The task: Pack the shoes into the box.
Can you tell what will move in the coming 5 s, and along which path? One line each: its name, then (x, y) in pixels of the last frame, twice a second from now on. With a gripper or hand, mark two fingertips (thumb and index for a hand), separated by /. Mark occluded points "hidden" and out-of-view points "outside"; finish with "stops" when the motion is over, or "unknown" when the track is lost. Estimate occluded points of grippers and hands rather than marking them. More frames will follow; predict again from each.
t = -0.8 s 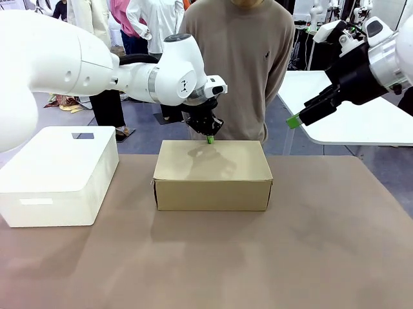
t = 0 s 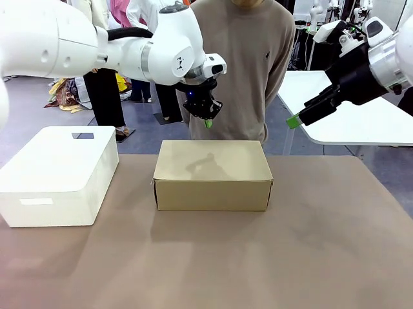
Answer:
brown cardboard shoe box: (213, 175) (213, 175) (213, 175) (213, 175) (213, 175) (213, 175) (213, 175) (213, 175) (225, 171) (283, 143) (328, 113)
hand on the left: outside outside outside outside outside outside (163, 131)/(165, 135) (166, 131)/(149, 157) (177, 135)/(163, 157) (240, 123)/(241, 144) (300, 105)/(313, 127)
hand on the right: outside outside outside outside outside (263, 153)/(267, 159) (264, 136)/(270, 142) (261, 136)/(270, 156) (265, 135)/(277, 151) (293, 107)/(300, 115) (308, 83)/(307, 89)
robot's left gripper: (210, 127)/(210, 127) (209, 127)/(209, 127) (210, 127)/(210, 127) (209, 127)/(209, 127) (182, 133)/(182, 132) (169, 130)/(162, 126) (163, 126)/(148, 115) (170, 121)/(150, 108) stops

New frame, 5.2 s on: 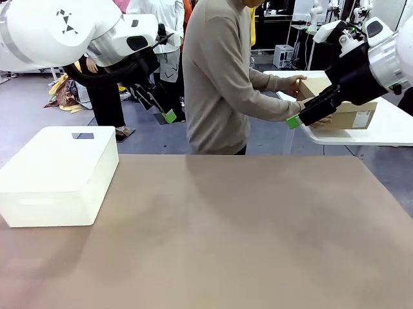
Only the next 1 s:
brown cardboard shoe box: (336, 104) (333, 110) (332, 112)
hand on the left: (314, 100)/(331, 120) (295, 115)/(304, 128) (270, 119)/(275, 126)
hand on the right: (307, 78)/(303, 86) (283, 97)/(281, 102) (268, 117)/(269, 122)

